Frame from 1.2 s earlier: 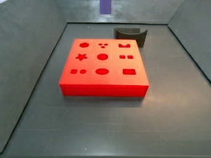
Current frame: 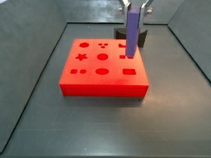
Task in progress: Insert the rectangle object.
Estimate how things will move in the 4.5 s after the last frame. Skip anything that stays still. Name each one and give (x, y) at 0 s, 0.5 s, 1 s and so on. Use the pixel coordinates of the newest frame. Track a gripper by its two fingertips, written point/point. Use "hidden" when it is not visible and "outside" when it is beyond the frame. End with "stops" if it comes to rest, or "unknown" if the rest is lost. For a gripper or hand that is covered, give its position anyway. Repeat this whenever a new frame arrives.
purple rectangular block: (133, 32) (137, 36) (136, 46) (137, 48) (137, 49) (135, 53) (133, 56) (131, 57) (130, 63) (129, 70)
gripper: (142, 26)/(125, 24) (149, 27)/(134, 24) (142, 43)/(131, 37) (141, 47)/(134, 39) (138, 48)/(135, 40) (135, 53)/(134, 45) (133, 55)/(132, 47) (132, 55)/(130, 47) (130, 63)/(129, 55) (129, 71)/(128, 63)

